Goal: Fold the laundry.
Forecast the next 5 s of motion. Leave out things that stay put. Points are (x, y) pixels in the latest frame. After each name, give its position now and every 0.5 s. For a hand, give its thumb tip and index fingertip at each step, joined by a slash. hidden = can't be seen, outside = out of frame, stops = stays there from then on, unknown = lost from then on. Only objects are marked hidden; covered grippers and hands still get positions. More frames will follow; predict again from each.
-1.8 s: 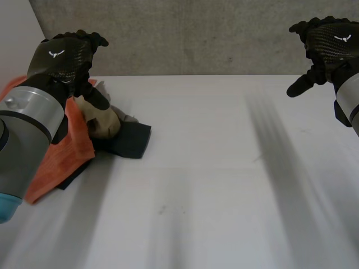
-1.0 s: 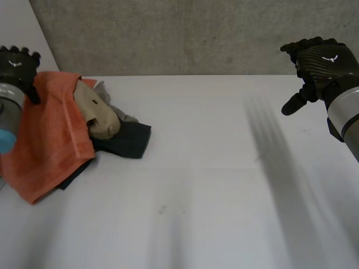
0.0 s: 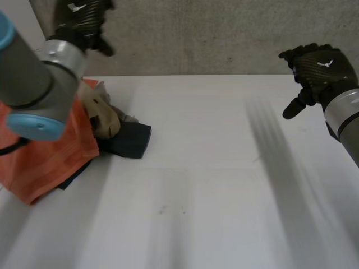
orange towel: (45, 134) (45, 135) (45, 135) (44, 134) (42, 131) (42, 131) (46, 137) (69, 103) (107, 45) (209, 131) (233, 156)
beige garment: (84, 109) (84, 109) (84, 109) (84, 109) (84, 109) (84, 109) (84, 109) (83, 104) (82, 96) (86, 97) (87, 98)
left robot hand: (111, 53)/(113, 7) outside outside outside outside (52, 53)/(58, 46) (83, 47)/(90, 26) outside outside (242, 100)/(260, 38) (142, 116)/(160, 73)
right robot hand: (286, 115)/(280, 55) (284, 120)/(278, 62) (283, 124)/(275, 68) (281, 128)/(273, 75) (281, 134)/(271, 81) (282, 136)/(273, 85) (288, 134)/(279, 84) (288, 140)/(278, 92) (291, 140)/(281, 92) (311, 133)/(307, 86) (273, 175)/(249, 132)

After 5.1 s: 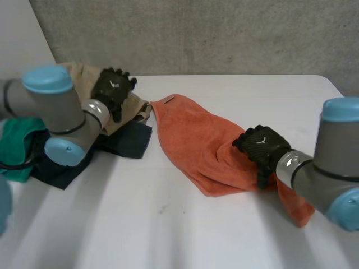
orange towel: (233, 156) (233, 156) (233, 156) (233, 156) (233, 155) (233, 140) (237, 141) (233, 145) (241, 81) (266, 114) (250, 108)
beige garment: (87, 98) (72, 87) (69, 87) (71, 89) stops
black garment: (84, 146) (68, 143) (67, 141) stops
green garment: (31, 140) (24, 136) stops
left robot hand: (117, 120)/(135, 81) (98, 117)/(105, 95) (86, 102)/(93, 78) (136, 125)/(156, 92) (149, 131)/(172, 94) (145, 149)/(162, 111) (155, 136)/(162, 119) (131, 111)/(134, 102) (140, 48)/(147, 34) (156, 119)/(171, 59) (188, 162)/(193, 120)
right robot hand: (262, 186)/(233, 144) (265, 182)/(241, 139) (269, 167)/(249, 121) (270, 197)/(244, 149) (247, 181)/(234, 155) (250, 120)/(241, 103) (258, 102)/(251, 87) (285, 112)/(279, 96) (319, 29)/(312, 12) (305, 75)/(297, 64) (263, 38)/(256, 24)

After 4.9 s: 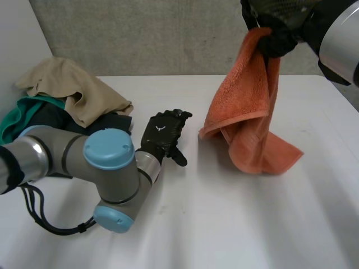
orange towel: (251, 109) (247, 101) (238, 140) (233, 161) (233, 161) (237, 162) (241, 163) (241, 157) (241, 152) (241, 147) (241, 141)
left robot hand: (185, 164)/(191, 115) (200, 157)/(202, 140) (129, 130)/(132, 111) (142, 152)/(146, 137) (140, 153)/(144, 137) (140, 152)/(144, 135) (140, 151)/(144, 133) (143, 148)/(147, 131) (147, 144)/(150, 128) (150, 140)/(153, 126) (141, 133)/(145, 118)
right robot hand: (262, 45)/(255, 30) (265, 13)/(259, 0) (305, 113)/(298, 101) (270, 123)/(255, 87) (272, 183)/(267, 149) (306, 157)/(296, 134) (340, 132)/(325, 119) (330, 151)/(317, 132) (319, 170)/(309, 144) (309, 189)/(301, 156) (335, 159)/(328, 141)

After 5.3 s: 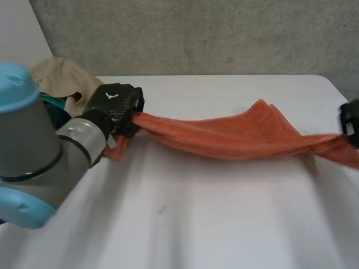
orange towel: (241, 137) (238, 123) (220, 114) (191, 115) (174, 107) (193, 105) (220, 137) (236, 156) (235, 158) (228, 164) (222, 152)
left robot hand: (136, 129)/(140, 114) (143, 98)/(148, 82) (152, 81)/(158, 64) (153, 85)/(160, 63) (147, 57)/(154, 23) (133, 72)/(139, 46) (142, 107)/(149, 87) (143, 129)/(150, 111) (133, 132)/(139, 115) (132, 150)/(138, 132) (131, 148)/(137, 124)
right robot hand: (351, 140)/(345, 132) outside outside (296, 135)/(281, 94) (235, 134)/(227, 118) (290, 83)/(280, 68) (304, 118)/(285, 95) (309, 136)/(288, 114) (326, 132)/(316, 124) (341, 153)/(329, 144) (332, 154)/(322, 143)

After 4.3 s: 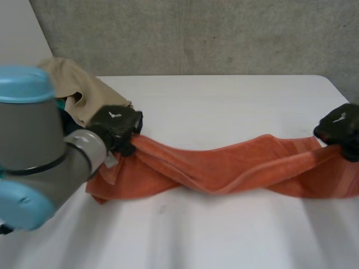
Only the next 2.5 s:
orange towel: (230, 169) (225, 157) (219, 145) (216, 137) stops
left robot hand: (133, 150)/(138, 135) (132, 149)/(137, 127) (130, 148)/(137, 120) (128, 151)/(136, 120) (125, 161)/(134, 133) (121, 171)/(132, 145)
right robot hand: (344, 153)/(331, 144) (336, 154)/(325, 143) (327, 154)/(319, 142) (323, 155)/(315, 143) (324, 157)/(316, 145) (325, 159)/(317, 147)

